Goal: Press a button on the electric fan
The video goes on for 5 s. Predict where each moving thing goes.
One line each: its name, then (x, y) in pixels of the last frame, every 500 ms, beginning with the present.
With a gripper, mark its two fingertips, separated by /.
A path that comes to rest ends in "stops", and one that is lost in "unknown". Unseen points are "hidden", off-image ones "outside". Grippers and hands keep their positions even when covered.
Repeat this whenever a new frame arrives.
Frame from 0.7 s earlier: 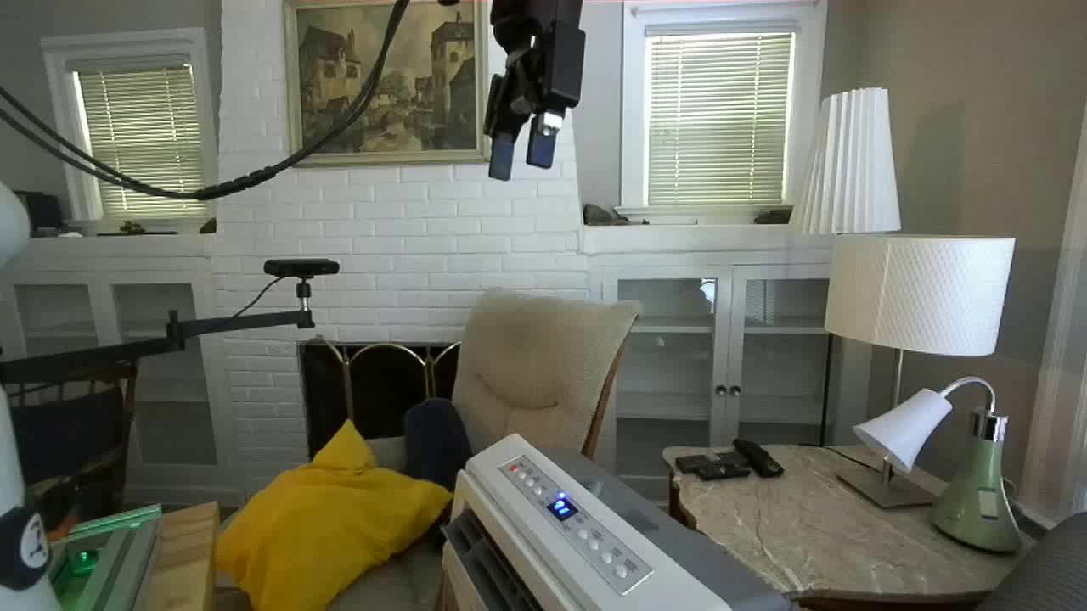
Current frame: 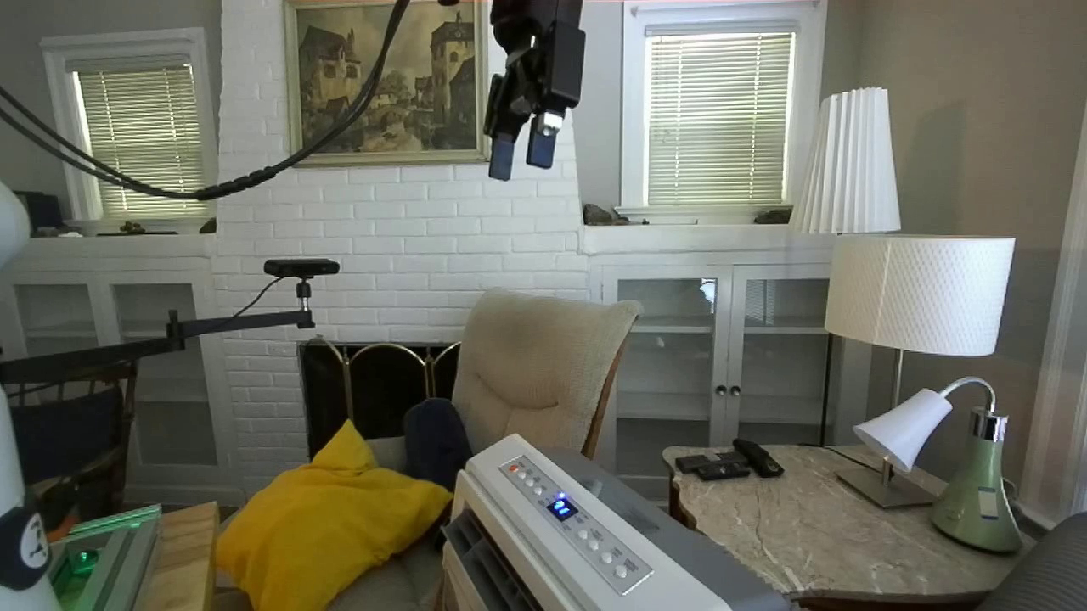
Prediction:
gripper: (538, 165)/(502, 179) (544, 176)/(508, 188) (587, 238)/(547, 240) (599, 327)/(559, 314) (622, 394)/(579, 371) (629, 427)/(586, 399) (630, 444)/(588, 414) (628, 488)/(608, 470) (630, 501)/(629, 500) (622, 522)/(622, 522) (607, 532)/(606, 532)

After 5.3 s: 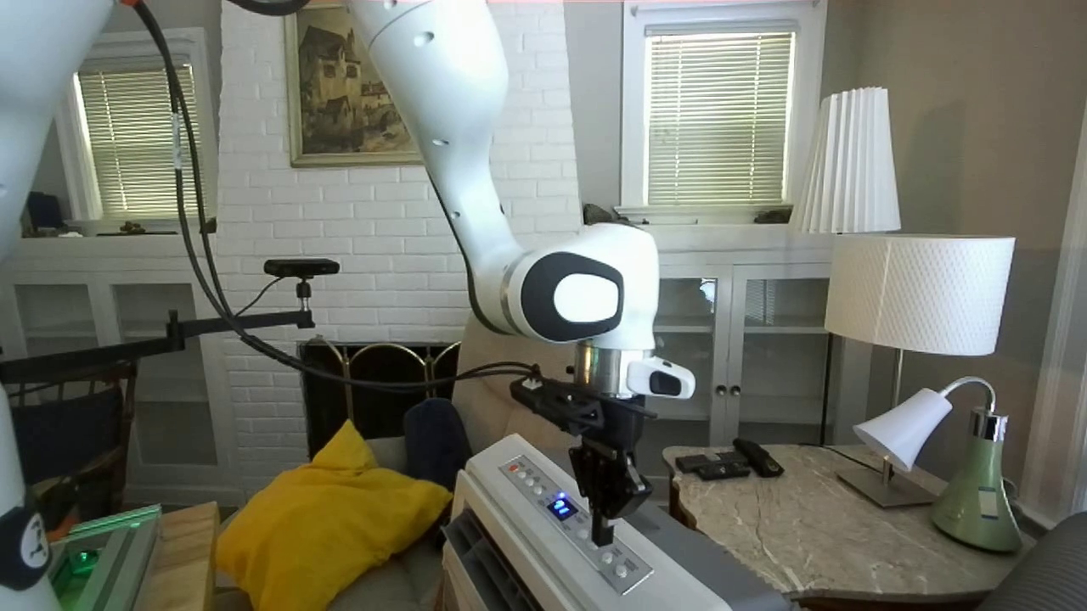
gripper: (600, 542)/(600, 542) (599, 547)/(599, 547) (597, 552)/(597, 552) (597, 556)/(597, 556) (598, 559)/(597, 558) (598, 559)/(597, 559) (589, 552)/(589, 552) (573, 506)/(564, 500) (551, 457)/(523, 440) (550, 429)/(517, 411) (549, 431)/(516, 413)

